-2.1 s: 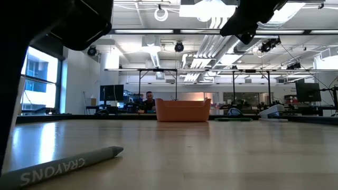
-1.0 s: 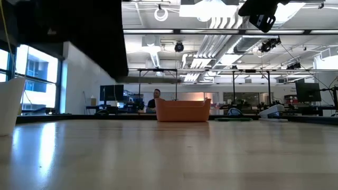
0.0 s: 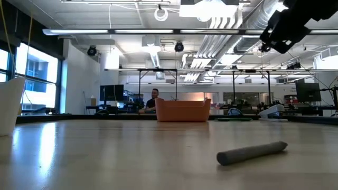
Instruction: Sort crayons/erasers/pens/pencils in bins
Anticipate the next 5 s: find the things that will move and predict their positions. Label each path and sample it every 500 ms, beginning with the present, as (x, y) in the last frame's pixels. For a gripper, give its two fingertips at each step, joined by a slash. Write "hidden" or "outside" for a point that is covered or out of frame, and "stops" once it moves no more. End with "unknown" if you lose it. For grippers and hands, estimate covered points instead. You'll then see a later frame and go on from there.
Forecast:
gray crayon: (252, 153) (260, 154) (267, 156) (254, 137) (209, 87) (183, 65) (186, 86) hidden hidden hidden hidden
robot's left gripper: outside outside (94, 13)/(94, 13) (90, 2)/(90, 2) (93, 7)/(93, 7) (107, 17)/(107, 17) (122, 36)/(122, 36) (125, 46)/(125, 46) (126, 51)/(126, 51) stops
robot's right gripper: (287, 18)/(272, 38) (325, 52)/(281, 67) (324, 167)/(274, 156) (274, 169)/(269, 167) (237, 138)/(237, 138) (181, 48)/(181, 48) (188, 80)/(188, 81) (185, 107)/(185, 107) (183, 101)/(185, 102) (197, 73)/(197, 73) (234, 98)/(234, 98)

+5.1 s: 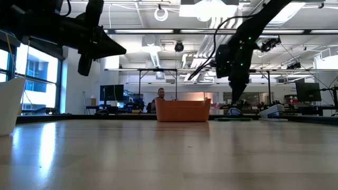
green pen: (233, 119) (233, 119) (233, 119) (233, 119) (225, 105) (213, 78) (194, 44) (168, 28) (159, 27) stops
robot's left gripper: (126, 52)/(126, 52) (126, 52)/(126, 52) (126, 53)/(126, 53) (126, 55)/(126, 55) (126, 55)/(126, 55) (128, 57)/(128, 57) (132, 44)/(132, 44) (139, 35)/(138, 28) (140, 36)/(139, 24) (161, 34)/(161, 23) (167, 25)/(167, 22)
robot's right gripper: (233, 103)/(233, 103) (226, 112)/(225, 112) (226, 121)/(224, 120) (227, 121)/(226, 120) (226, 112)/(226, 112) (215, 79)/(216, 79) (189, 33)/(190, 35) (169, 20)/(170, 23) (161, 21)/(162, 24) (161, 19)/(161, 22) (160, 16)/(160, 19)

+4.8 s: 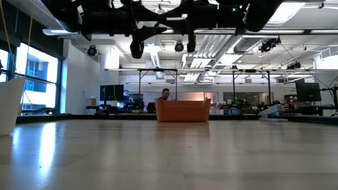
robot's left gripper: (167, 29)/(167, 21) (166, 29)/(166, 28) (138, 47)/(138, 46) (37, 44)/(38, 43) outside outside outside outside (80, 51)/(80, 51) (107, 32)/(107, 32) (110, 46)/(110, 46)
robot's right gripper: (160, 17)/(160, 20) (160, 15)/(161, 24) (178, 11)/(181, 21) (184, 25)/(185, 26) (185, 28)/(185, 28) (185, 29)/(185, 29) (185, 30)/(185, 30) (186, 34)/(186, 34) (188, 28)/(188, 28) (217, 24)/(217, 24) (239, 36)/(239, 36)

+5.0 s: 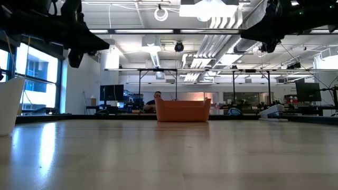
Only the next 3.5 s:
robot's left gripper: (110, 46)/(110, 46) (110, 33)/(110, 33) (102, 42)/(102, 42) (92, 50)/(92, 50) stops
robot's right gripper: (239, 36)/(239, 36) (251, 39)/(251, 39) (256, 44)/(256, 44) (256, 47)/(256, 47) (254, 55)/(254, 55) (255, 59)/(255, 59) stops

